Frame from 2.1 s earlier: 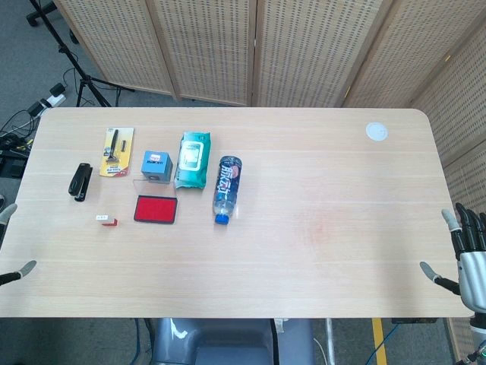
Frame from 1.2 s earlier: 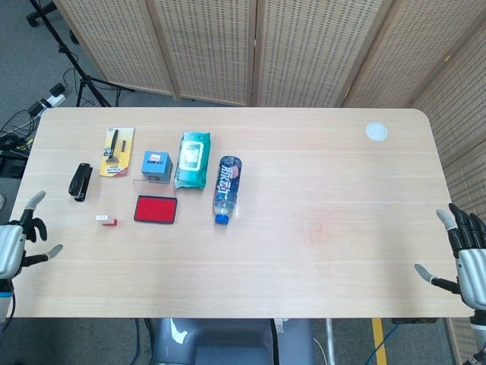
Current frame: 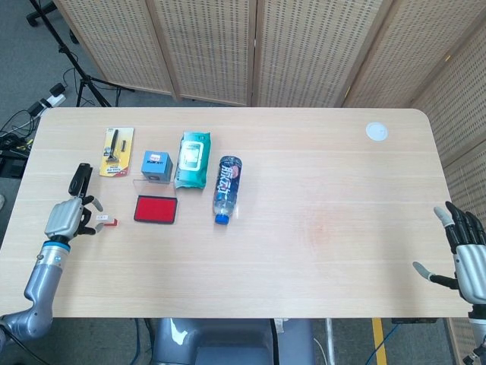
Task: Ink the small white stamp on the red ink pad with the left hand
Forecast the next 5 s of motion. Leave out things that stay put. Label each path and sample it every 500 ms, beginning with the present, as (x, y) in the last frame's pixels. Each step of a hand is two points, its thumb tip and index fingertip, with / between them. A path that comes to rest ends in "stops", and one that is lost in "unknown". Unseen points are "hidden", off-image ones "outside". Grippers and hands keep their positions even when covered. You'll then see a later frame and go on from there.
small white stamp with red base: (107, 221) (107, 221) (107, 221) (107, 220) (108, 218) (125, 208) (140, 206) (147, 208) stops
left robot hand: (103, 224)/(102, 211) (102, 221)/(102, 211) (103, 221)/(104, 211) (106, 220)/(106, 214) (106, 220)/(107, 214) (123, 211)/(125, 204) (139, 208)/(141, 202) (145, 210)/(148, 203) (148, 211)/(150, 204) stops

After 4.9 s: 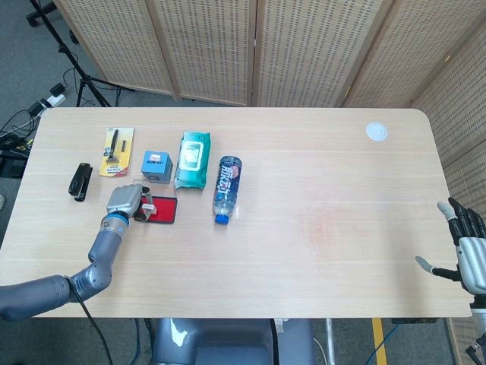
small white stamp with red base: (150, 209) (150, 208) (144, 208) (129, 209) (117, 215) (115, 218) (115, 218) stops
left robot hand: (150, 211)/(151, 205) (149, 210)/(150, 203) (144, 210)/(145, 204) (128, 210)/(129, 204) (114, 215)/(116, 209) (112, 218)/(115, 211) (111, 217)/(116, 210) (110, 217)/(114, 210) (110, 217)/(113, 210) (109, 221)/(112, 211) (104, 219)/(108, 202)

